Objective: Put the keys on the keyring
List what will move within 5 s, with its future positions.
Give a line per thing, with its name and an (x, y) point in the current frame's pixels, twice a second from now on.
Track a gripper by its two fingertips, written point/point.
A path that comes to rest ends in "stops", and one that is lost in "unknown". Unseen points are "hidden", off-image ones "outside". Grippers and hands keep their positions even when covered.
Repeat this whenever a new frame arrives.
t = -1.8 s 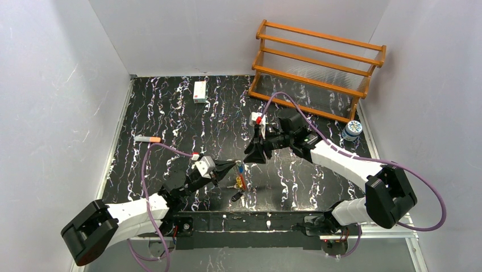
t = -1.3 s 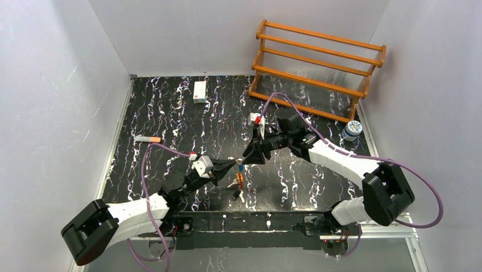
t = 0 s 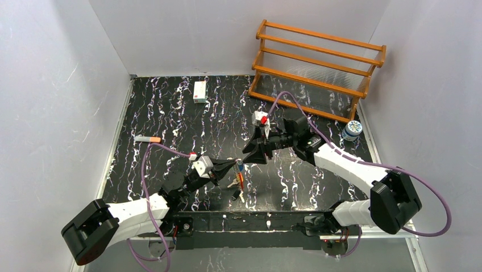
robot's right gripper: (242, 161)/(242, 151) (242, 162)/(242, 157) (241, 161)/(241, 161) (241, 163)/(240, 157) (239, 164)/(239, 163) (239, 165)/(239, 165) (236, 166)/(236, 163) (241, 165)/(243, 156) (240, 165)/(240, 160) (237, 164)/(237, 159) (237, 162)/(237, 162)

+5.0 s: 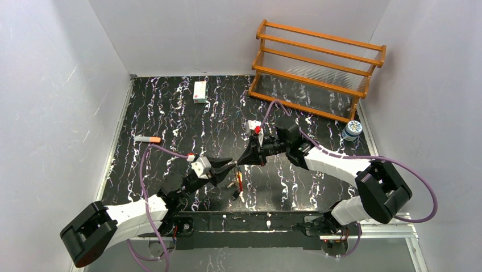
keyring with colourful tagged keys: (239, 180) (243, 175) (249, 165) (256, 153) (258, 155) (252, 160) (247, 151) stops
robot's left gripper: (233, 160)/(236, 163) (228, 153)/(240, 169) (228, 146)/(244, 158) (219, 146)/(236, 146) (219, 147)/(238, 145) (215, 140)/(234, 140) (216, 144)/(234, 144) (213, 143)/(230, 142) (192, 138)/(211, 136) (174, 144)/(195, 139) (168, 148)/(188, 146)
robot's right gripper: (237, 162)/(237, 162) (247, 153)/(247, 153) (256, 144)/(256, 144) (265, 136)/(265, 136) (269, 138)/(269, 138) (261, 139)/(261, 139) (252, 128)/(265, 120) (258, 126)/(274, 118) (276, 135)/(294, 130) (295, 136)/(316, 133) (309, 138)/(330, 140)

